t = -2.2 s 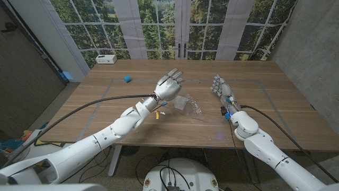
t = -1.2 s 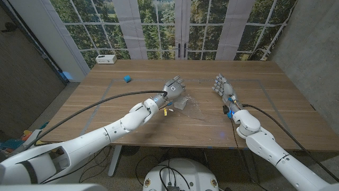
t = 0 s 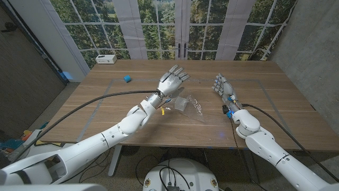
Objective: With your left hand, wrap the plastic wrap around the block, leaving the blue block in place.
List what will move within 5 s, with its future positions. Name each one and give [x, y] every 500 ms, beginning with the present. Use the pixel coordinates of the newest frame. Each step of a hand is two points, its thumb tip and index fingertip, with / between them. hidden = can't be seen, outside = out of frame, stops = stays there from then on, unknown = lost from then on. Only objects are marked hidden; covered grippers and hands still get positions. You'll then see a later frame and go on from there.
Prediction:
clear plastic wrap: [184, 105] [184, 101] [183, 97] [182, 99] stops
left robot hand: [184, 88]/[190, 76] [182, 82]/[188, 69] [183, 73]/[188, 60] [185, 84]/[192, 67] [186, 91]/[195, 73] [184, 87]/[193, 73] [185, 90]/[195, 80] [188, 94]/[197, 89] [191, 99]/[200, 95] [195, 105]/[203, 97] [197, 109]/[205, 98]
right robot hand: [219, 74]/[216, 77] [219, 74]/[215, 77] [219, 74]/[215, 77] [220, 74]/[217, 77] [221, 74]/[218, 77] [222, 75]/[218, 77] [222, 76]/[219, 78] [223, 76]/[219, 79] [224, 77]/[220, 80] [227, 79]/[222, 81] [228, 80]/[223, 83]

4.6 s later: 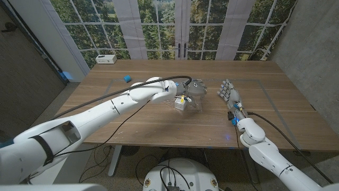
white block: [181, 103] [181, 103] [181, 103] hidden hidden [188, 105] stops
left robot hand: [195, 106]/[203, 97] [198, 110]/[206, 99] [200, 112]/[207, 100] [199, 111]/[206, 101] [199, 107]/[206, 99] [202, 103]/[207, 94] [198, 100]/[201, 91] [196, 98]/[199, 88] [195, 96]/[200, 85] [195, 95]/[200, 83] [196, 102]/[202, 92]

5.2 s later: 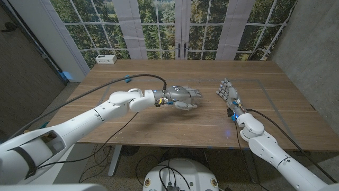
left robot hand: [197, 107]/[203, 97] [193, 111]/[200, 100] [193, 108]/[199, 96] [193, 105]/[199, 91] [190, 103]/[195, 89] [184, 105]/[187, 90] [177, 107]/[179, 91] [170, 107]/[172, 92] [164, 109]/[166, 94] [162, 111]/[165, 97] [162, 110]/[165, 98]

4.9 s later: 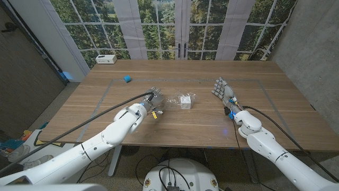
clear plastic wrap: [178, 101] [179, 100] [180, 98] [182, 98] [184, 98] [186, 97] [188, 97] [190, 97] [186, 98] [183, 99] [179, 99]
left robot hand: [163, 110]/[164, 98] [162, 109]/[166, 96] [163, 103]/[169, 89] [169, 100]/[174, 86] [175, 96]/[178, 84] [181, 94]/[183, 82] [186, 92]/[188, 80] [191, 91]/[192, 77] [186, 92]/[186, 78] [181, 94]/[180, 79] [176, 96]/[174, 81]

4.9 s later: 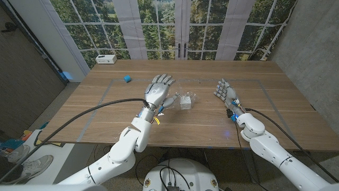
left robot hand: [177, 95]/[175, 80] [172, 99]/[171, 84] [167, 104]/[166, 88] [162, 108]/[161, 92] [162, 108]/[162, 93] [162, 108]/[164, 94] [163, 107]/[165, 95] [167, 101]/[169, 90] [171, 98]/[173, 86] [174, 97]/[176, 85] [177, 96]/[179, 85]

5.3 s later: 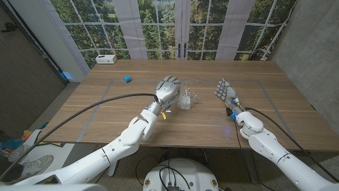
white block: [185, 102] [185, 102] [187, 103] [189, 103] [194, 104] [198, 105] [200, 106] [201, 107] stops
clear plastic wrap: [186, 97] [189, 97] [190, 98] [192, 100] [196, 100] [200, 101] [204, 102] [204, 104] [205, 105] [207, 107] [207, 108]
left robot hand: [179, 94]/[181, 83] [184, 96]/[185, 85] [186, 98]/[189, 85] [189, 100]/[193, 85] [195, 101]/[199, 87] [199, 100]/[204, 87] [202, 98]/[207, 87] [202, 102]/[209, 92] [203, 105]/[209, 95] [204, 107]/[212, 96] [205, 108]/[213, 98]

